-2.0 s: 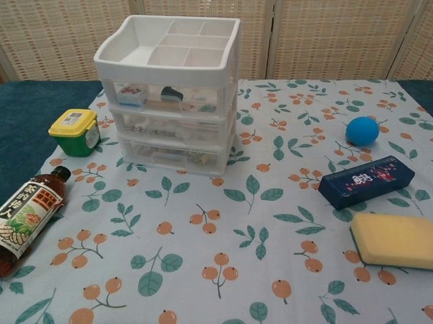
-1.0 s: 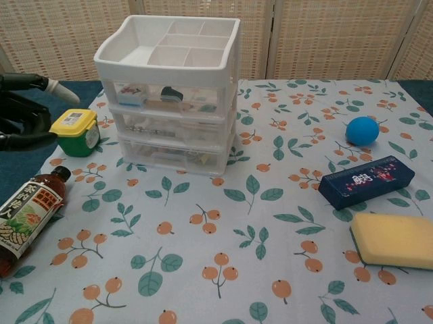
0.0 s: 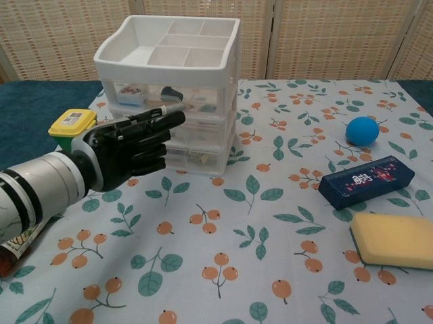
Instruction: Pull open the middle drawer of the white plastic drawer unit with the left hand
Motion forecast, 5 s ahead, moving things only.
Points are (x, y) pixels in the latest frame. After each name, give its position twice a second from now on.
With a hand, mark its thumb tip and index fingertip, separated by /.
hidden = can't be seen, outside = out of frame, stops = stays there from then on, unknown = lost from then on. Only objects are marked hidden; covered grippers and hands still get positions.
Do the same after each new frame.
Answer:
left robot hand: (184, 117)/(185, 106) (182, 112)/(180, 107) (174, 108)/(176, 106) (175, 97)/(179, 101) (174, 96)/(179, 100) (175, 93)/(179, 99) (173, 97)/(177, 101) (169, 100)/(173, 105) (169, 110)/(171, 113) (159, 124)/(155, 124) (128, 130)/(137, 109)

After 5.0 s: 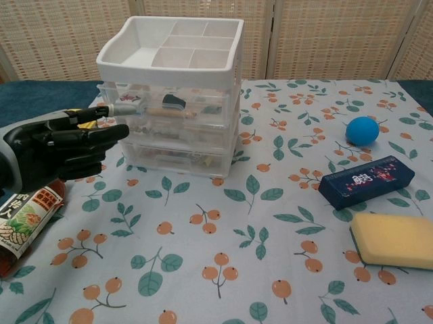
clear plastic drawer: (168, 101) (168, 101) (168, 101) (168, 102) (166, 106) (161, 115) (157, 122) (155, 125) stops
small black cap: (174, 102) (174, 102) (174, 102) (174, 102) (171, 107) (166, 118) (161, 127) (160, 132) stops
left robot hand: (128, 130)/(137, 109) (118, 115)/(131, 78) (127, 119)/(139, 81) (132, 128)/(142, 88) (131, 135)/(141, 104) (125, 142)/(136, 120) (118, 152)/(129, 131) (113, 157)/(127, 132) (101, 149)/(127, 110) (96, 106)/(126, 72) (109, 86)/(146, 61)

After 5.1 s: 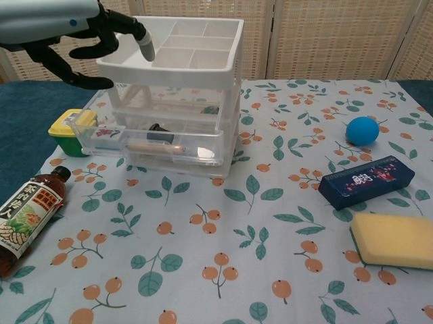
small black cap: (160, 134) (160, 134) (160, 134) (160, 134) (160, 134) (158, 134) (154, 135) (153, 136) (151, 136) (152, 136) (156, 121)
left robot hand: (112, 84)/(151, 60) (130, 116)/(177, 94) (135, 125)/(183, 111) (131, 129)/(182, 119) (132, 133)/(184, 127) (132, 134)/(181, 131) (132, 136)/(174, 133) (136, 138)/(171, 136) (139, 138)/(166, 136) (144, 140)/(166, 134) (147, 127)/(167, 117)

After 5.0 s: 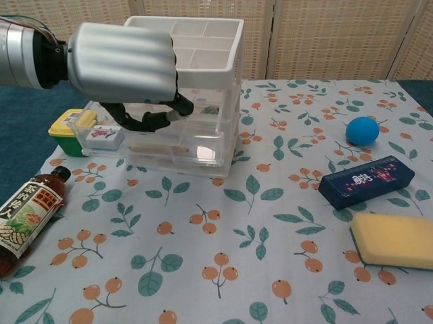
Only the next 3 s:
small black cap: (156, 121) (127, 79) (45, 74) (6, 114) (19, 143) (43, 154) (61, 164)
left robot hand: (147, 127)/(167, 117) (121, 92)/(137, 69) (41, 89)/(52, 63) (1, 126)/(13, 103) (14, 154)/(25, 133) (33, 160)/(47, 136) (36, 158)/(59, 125)

